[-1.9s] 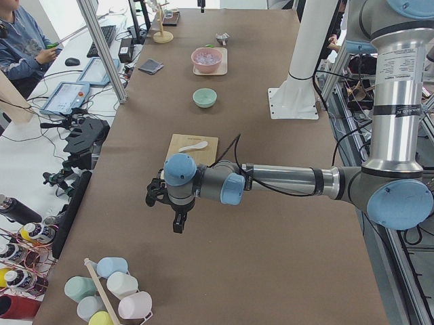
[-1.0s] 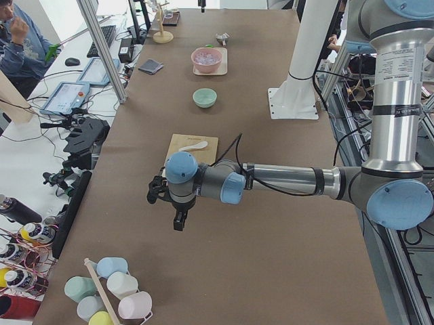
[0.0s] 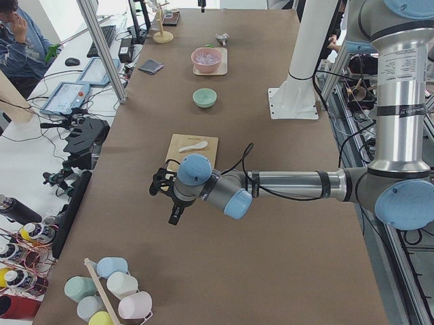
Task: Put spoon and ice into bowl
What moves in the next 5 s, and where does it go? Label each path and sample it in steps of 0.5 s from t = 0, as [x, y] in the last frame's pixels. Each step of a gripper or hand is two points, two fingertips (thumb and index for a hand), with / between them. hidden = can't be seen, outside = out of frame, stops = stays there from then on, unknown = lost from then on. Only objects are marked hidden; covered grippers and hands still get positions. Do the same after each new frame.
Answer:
white spoon: [195, 146] [195, 146] [195, 146] [195, 146] [195, 146] [194, 138] [192, 127] [191, 115] [191, 94] [193, 90] [196, 88]
hand on the left: [13, 18]/[14, 12] [14, 19]/[15, 13] [16, 20]/[17, 14] [16, 21]/[17, 15] [15, 21]/[17, 16] [15, 22]/[17, 17] [15, 22]/[17, 17] [15, 22]/[16, 17] [14, 23]/[15, 19] [14, 26]/[15, 22] [13, 27]/[14, 24]
robot's left gripper: [174, 218]/[184, 196] [179, 202]/[184, 180] [179, 165]/[178, 146] [185, 145]/[184, 131] [190, 147]/[189, 139] [192, 151]/[192, 145] [192, 147]/[192, 145] [188, 116]/[188, 115] [190, 90]/[190, 89] [192, 86]/[192, 85] [193, 87]/[193, 84]
robot's right gripper: [203, 11]/[200, 5] [203, 10]/[200, 5] [201, 14]/[200, 9] [199, 25]/[198, 20] [201, 38]/[200, 31] [203, 42]/[201, 36] [203, 43]/[202, 37] [203, 47]/[202, 40] [202, 55]/[200, 48] [201, 59]/[200, 52] [201, 59]/[200, 52]

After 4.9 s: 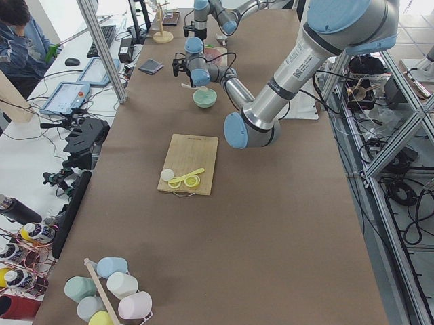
white spoon: [195, 87] [197, 93] [199, 97] [199, 97] [199, 97] [199, 97] [199, 97] hidden [199, 97] stops
clear ice cube: hidden hidden hidden hidden hidden hidden [203, 66] [207, 88] [206, 97] [205, 101] [205, 101]
hand on the left: [14, 28]/[14, 24] [9, 24]/[13, 21] [5, 22]/[11, 18] [5, 22]/[8, 18] [4, 21]/[7, 15] [7, 20]/[11, 15] [8, 20]/[11, 14] [4, 20]/[7, 15] [8, 20]/[11, 14] [11, 20]/[15, 14] [13, 21]/[17, 16]
robot's left gripper: [193, 87]/[193, 84] [193, 91]/[193, 79] [193, 91]/[193, 78] [193, 90]/[193, 78] [193, 90]/[193, 77] [192, 90]/[192, 77] [183, 106]/[184, 92] [175, 123]/[177, 107] [174, 129]/[177, 112] [168, 156]/[175, 139] [171, 175]/[178, 156]
robot's right gripper: [201, 59]/[200, 52] [201, 60]/[200, 54] [201, 60]/[201, 54] [202, 59]/[202, 57] [202, 58]/[202, 56] [201, 53]/[201, 51] [202, 66]/[203, 64] [206, 89]/[207, 87] [202, 85]/[204, 80] [196, 47]/[197, 42] [197, 23]/[196, 16]

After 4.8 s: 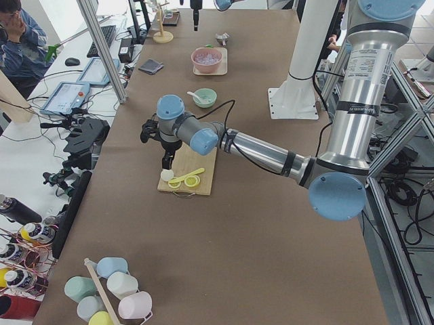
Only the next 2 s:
hand on the left: [10, 18]/[14, 13] [18, 24]/[21, 20] [25, 30]/[29, 27] [38, 41]/[41, 39] [60, 62]/[64, 59]
hand on the right: [22, 18]/[18, 12] [27, 25]/[25, 21] [32, 32]/[32, 30] [48, 35]/[50, 33] [84, 28]/[89, 24]
robot's left gripper: [169, 167]/[176, 149] [170, 189]/[179, 170] [179, 211]/[190, 191] [184, 220]/[193, 199] [181, 219]/[191, 198]
robot's right gripper: [196, 31]/[196, 24] [199, 17]/[197, 10] [200, 13]/[198, 6] [202, 10]/[199, 3] [202, 9]/[200, 3]

